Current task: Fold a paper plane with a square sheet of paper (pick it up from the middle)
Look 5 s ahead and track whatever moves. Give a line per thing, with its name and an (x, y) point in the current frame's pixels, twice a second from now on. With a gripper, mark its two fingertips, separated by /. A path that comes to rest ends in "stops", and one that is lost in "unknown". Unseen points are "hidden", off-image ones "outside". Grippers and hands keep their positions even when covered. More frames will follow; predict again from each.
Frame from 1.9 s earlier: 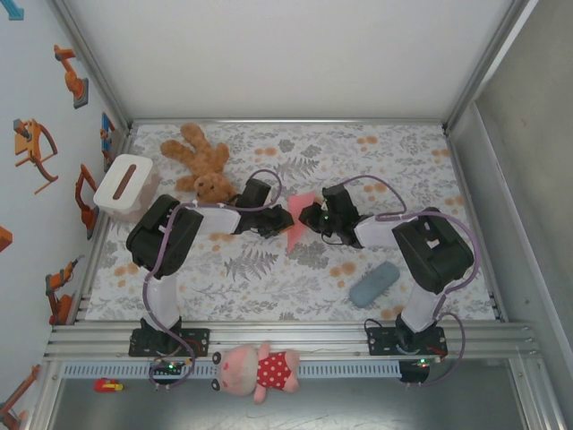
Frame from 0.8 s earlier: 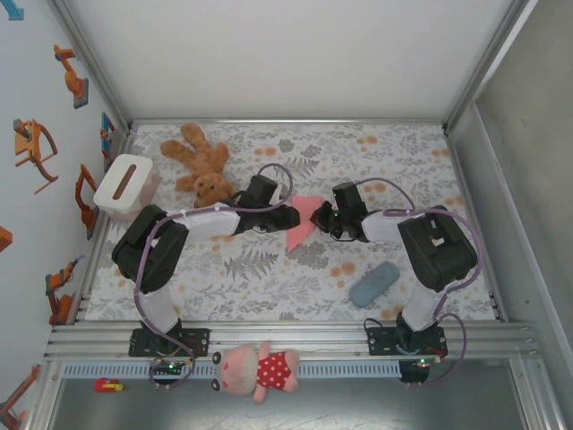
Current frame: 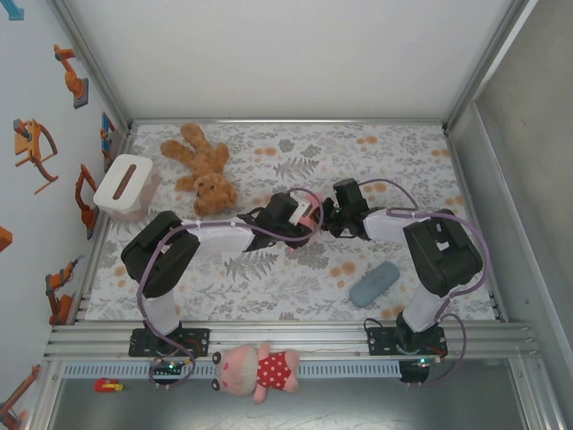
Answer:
robot's left gripper: (298, 226)/(309, 234) (298, 224)/(311, 235) (298, 224)/(311, 234) (299, 226)/(312, 236) (300, 225)/(311, 233) (301, 229)/(305, 233) (298, 234)/(300, 235) (302, 231)/(303, 232) (307, 233)/(308, 233) stops
robot's right gripper: (311, 217)/(312, 218) (311, 218)/(311, 218) (311, 218)/(311, 218) (310, 218)/(310, 219) (309, 217)/(309, 217) (310, 214)/(312, 217) (317, 213)/(323, 221) (320, 205)/(332, 213) (314, 215)/(327, 221) stops

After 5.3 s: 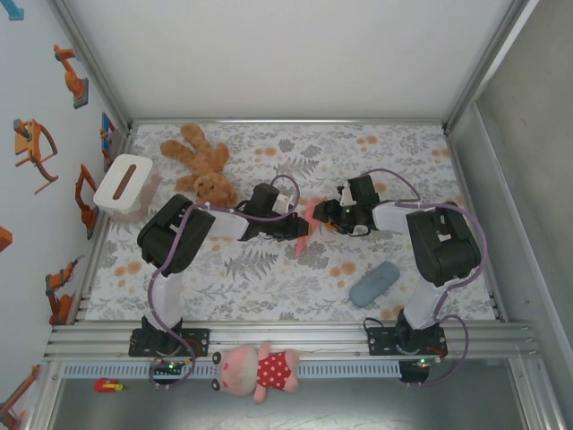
robot's left gripper: (311, 234)/(312, 234) (310, 234)/(311, 233) (310, 234)/(312, 233) (308, 235)/(314, 233) (297, 233)/(306, 231) (301, 236)/(313, 237) stops

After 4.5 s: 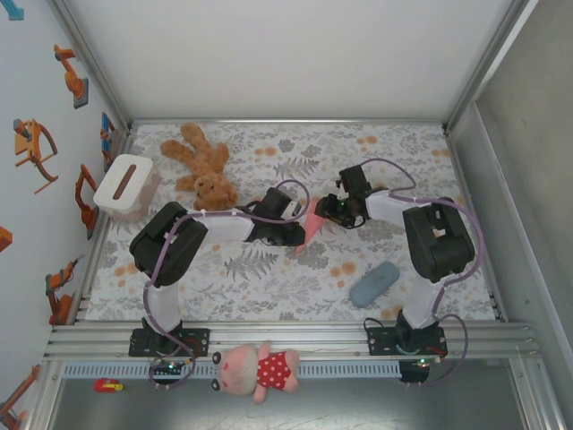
robot's left gripper: (300, 240)/(304, 241) (300, 241)/(304, 241) (300, 240)/(304, 241) (300, 240)/(304, 241) (300, 241)/(303, 241) (293, 233)/(299, 233) (308, 232)/(309, 232) (313, 235)/(313, 235) (309, 240)/(309, 240) (308, 240)/(308, 240) (303, 245)/(303, 245)
robot's right gripper: (318, 213)/(329, 218) (316, 211)/(323, 214) (308, 218)/(312, 220) (313, 221)/(317, 222) stops

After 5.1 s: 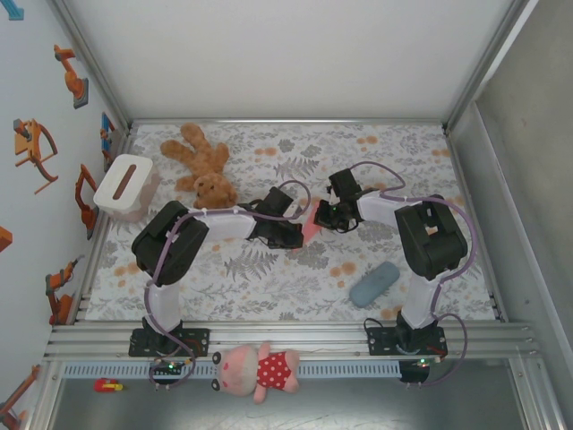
robot's left gripper: (302, 246)/(302, 246) (296, 254)/(296, 254) (289, 263)/(289, 263) (300, 240)/(300, 240) (302, 239)/(302, 239) (301, 239)/(301, 239) (301, 240)/(301, 240) (302, 239)/(302, 239) (301, 241)/(302, 241) (267, 215)/(283, 212) (240, 225)/(268, 219)
robot's right gripper: (317, 223)/(318, 224) (315, 224)/(316, 225) (315, 224)/(316, 225) (314, 225)/(315, 225) (313, 224)/(314, 225) (316, 217)/(317, 217) (310, 223)/(311, 223) (328, 212)/(328, 212) (346, 201)/(346, 202) (329, 211)/(345, 216) (310, 222)/(328, 228)

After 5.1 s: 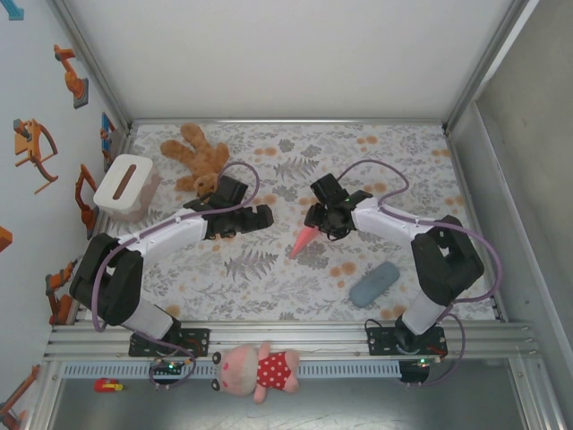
pink folded paper: (312, 228) (310, 230) (300, 224) (289, 219) (294, 228) stops
robot's left gripper: (240, 225)/(268, 220) (240, 226)/(268, 220) (241, 224)/(268, 218) (234, 224)/(258, 213) (256, 236)/(273, 227) (280, 229)/(285, 227) (279, 226)/(279, 226) (271, 229)/(277, 227) (280, 231)/(290, 229) (287, 233)/(298, 232) (289, 239)/(298, 239)
robot's right gripper: (312, 222)/(329, 229) (318, 230)/(327, 235) (319, 228)/(319, 228) (291, 214)/(291, 214) (303, 228)/(303, 228) stops

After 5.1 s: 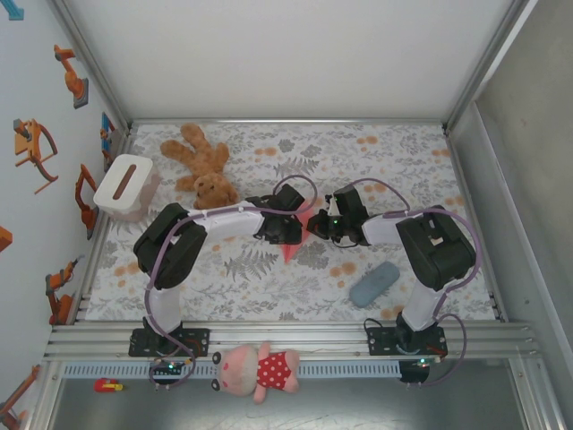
pink folded paper: (295, 227) (295, 227) (286, 219) (284, 195) (282, 192) (282, 190) stops
robot's left gripper: (289, 239)/(297, 239) (289, 238)/(293, 239) (282, 229)/(283, 229) (284, 206)/(285, 206) (280, 202)/(288, 202) (278, 201)/(290, 202) (276, 199)/(293, 200) (277, 196)/(294, 197) (252, 170)/(282, 169) (174, 202)/(208, 195) (136, 229)/(168, 216)
robot's right gripper: (306, 227)/(306, 227) (304, 224)/(308, 227) (322, 214)/(332, 220) (332, 218)/(343, 223) (333, 217)/(345, 222) (333, 218)/(344, 222) (333, 218)/(344, 223) (336, 217)/(346, 222) (355, 190)/(372, 196) (400, 184)/(432, 196) (417, 207)/(448, 220)

